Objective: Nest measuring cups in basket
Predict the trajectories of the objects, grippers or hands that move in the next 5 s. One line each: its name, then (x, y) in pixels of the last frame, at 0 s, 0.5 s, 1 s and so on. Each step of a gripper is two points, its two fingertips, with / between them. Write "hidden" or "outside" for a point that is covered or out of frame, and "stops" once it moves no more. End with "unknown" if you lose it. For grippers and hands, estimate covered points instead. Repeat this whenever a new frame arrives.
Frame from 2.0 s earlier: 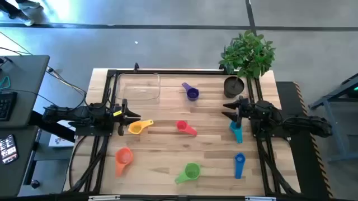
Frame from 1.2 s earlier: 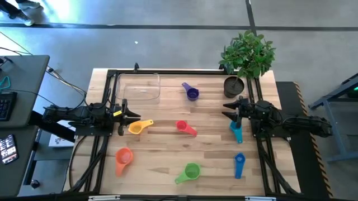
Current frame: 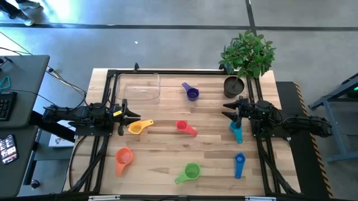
robot's left gripper: (141, 118)/(141, 120) (141, 116)/(141, 118) (141, 117)/(141, 119) (135, 107)/(134, 108) (132, 104)/(132, 105) (129, 115)/(129, 116) (124, 125)/(125, 126) (118, 135)/(119, 137) (116, 143)/(117, 145) (115, 146)/(116, 148) (115, 146)/(116, 149)

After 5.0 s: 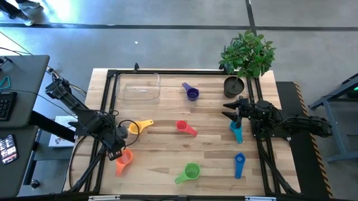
orange measuring cup: (124, 160) (124, 160) (124, 160) (124, 160) (124, 161) (124, 161) (136, 160) (155, 158) (161, 152) (159, 155) (159, 155)
robot's left gripper: (115, 146)/(116, 149) (119, 147)/(121, 152) (120, 146)/(122, 151) (121, 145)/(123, 150) (121, 145)/(123, 150) (122, 148)/(122, 148) (129, 151)/(129, 151) (151, 145)/(151, 145) (156, 141)/(156, 141) (155, 143)/(155, 144) (155, 144)/(155, 145)

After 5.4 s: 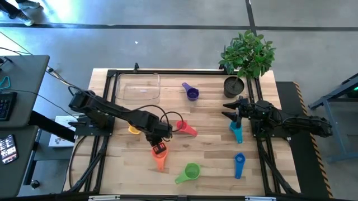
robot's left gripper: (156, 142)/(157, 143) (153, 142)/(154, 144) (144, 135)/(145, 136) (140, 129)/(140, 131) stops
robot's right gripper: (221, 112)/(223, 106) (221, 112)/(223, 106) (222, 110)/(222, 106) (230, 104)/(227, 101) (239, 99)/(234, 95) (209, 123)/(211, 122) (196, 149)/(201, 148) (196, 167)/(203, 166) (196, 170)/(204, 171) stops

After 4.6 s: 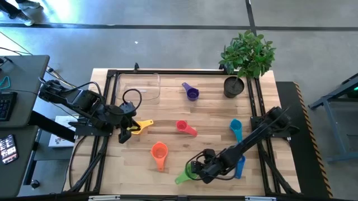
green measuring cup: (189, 173) (188, 172) (184, 170) (180, 167) (173, 157) (166, 146) (161, 142) (159, 147) (160, 150) stops
robot's left gripper: (140, 127)/(140, 129) (140, 127)/(140, 129) (140, 127)/(140, 129) (140, 127)/(140, 129) (141, 124)/(141, 126) (142, 120)/(143, 121) (143, 114)/(144, 115) stops
robot's right gripper: (195, 171)/(203, 171) (197, 170)/(201, 170) (198, 170)/(198, 170) (187, 160)/(187, 160) (177, 142)/(177, 142) (169, 130)/(169, 130) (160, 131)/(160, 131) (160, 137)/(160, 137) (161, 141)/(161, 141) (161, 142)/(161, 142) (162, 144)/(162, 144)

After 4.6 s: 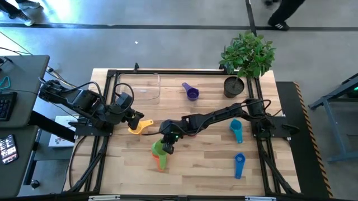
robot's left gripper: (143, 114)/(144, 115) (143, 114)/(144, 115) (142, 115)/(143, 116) (142, 115)/(143, 116) (142, 115)/(143, 116) (142, 115)/(143, 116) (142, 116)/(143, 117) (140, 126)/(141, 127) (141, 137)/(141, 139) (144, 144)/(144, 146) (144, 149)/(145, 151)
robot's right gripper: (161, 142)/(161, 142) (162, 144)/(162, 144) (162, 145)/(162, 144) (162, 145)/(162, 144) (162, 143)/(162, 143) (163, 144)/(163, 143) (161, 145)/(163, 141) (162, 144)/(164, 141) (171, 136)/(175, 134) (186, 123)/(189, 121) (191, 118)/(194, 115)

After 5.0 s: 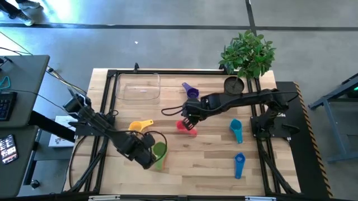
robot's left gripper: (144, 149)/(145, 151) (148, 159)/(149, 160) (153, 163)/(154, 164) (158, 162)/(159, 163) (158, 162)/(159, 164) (151, 153)/(152, 155) (146, 131)/(147, 133) (142, 112)/(143, 113) (141, 103)/(142, 105) (141, 98)/(142, 99) (141, 97)/(142, 98)
robot's right gripper: (191, 118)/(194, 115) (191, 115)/(195, 112) (192, 115)/(195, 112) (192, 115)/(195, 112) (192, 115)/(195, 112) (192, 116)/(195, 113) (189, 113)/(193, 109) (189, 100)/(194, 96) (189, 90)/(193, 86) (188, 96)/(191, 91) (188, 99)/(191, 95)

